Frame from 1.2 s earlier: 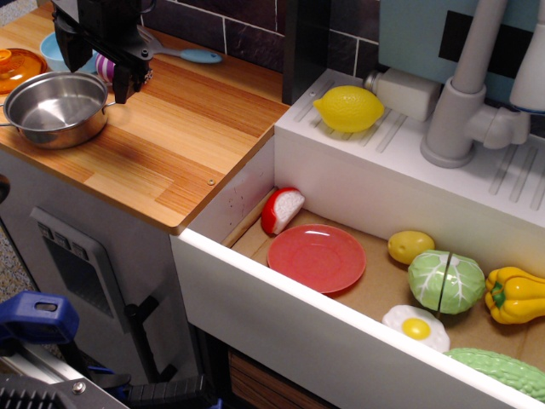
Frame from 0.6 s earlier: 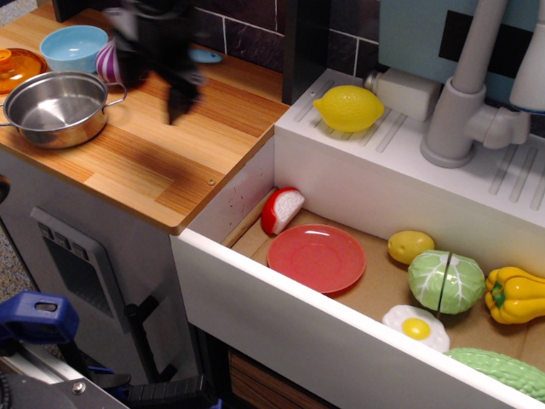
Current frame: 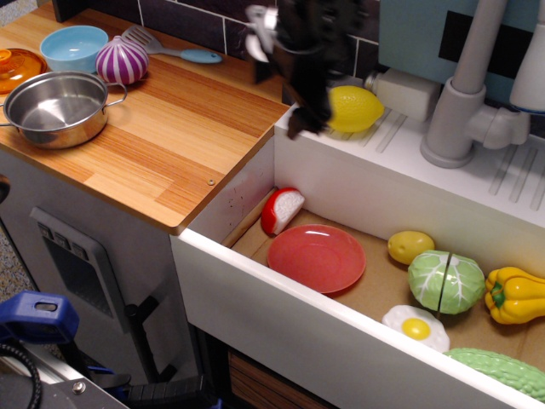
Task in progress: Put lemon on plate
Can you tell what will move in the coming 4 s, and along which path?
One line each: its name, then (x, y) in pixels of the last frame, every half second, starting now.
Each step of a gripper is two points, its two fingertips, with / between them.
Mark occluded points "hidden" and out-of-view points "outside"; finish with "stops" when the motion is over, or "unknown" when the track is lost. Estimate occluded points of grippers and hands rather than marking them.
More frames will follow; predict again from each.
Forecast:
yellow lemon: (348, 108) (348, 108) (348, 108) (344, 102) (344, 104) (337, 115) (329, 155) (333, 195) (335, 219)
black robot gripper: (287, 100)/(291, 137) (338, 89)/(326, 124) (356, 83)/(350, 117) (341, 87)/(346, 124) (327, 97)/(349, 132) (315, 111)/(344, 147) (306, 151)/(342, 189) (307, 195)/(352, 226) (307, 222)/(359, 248)

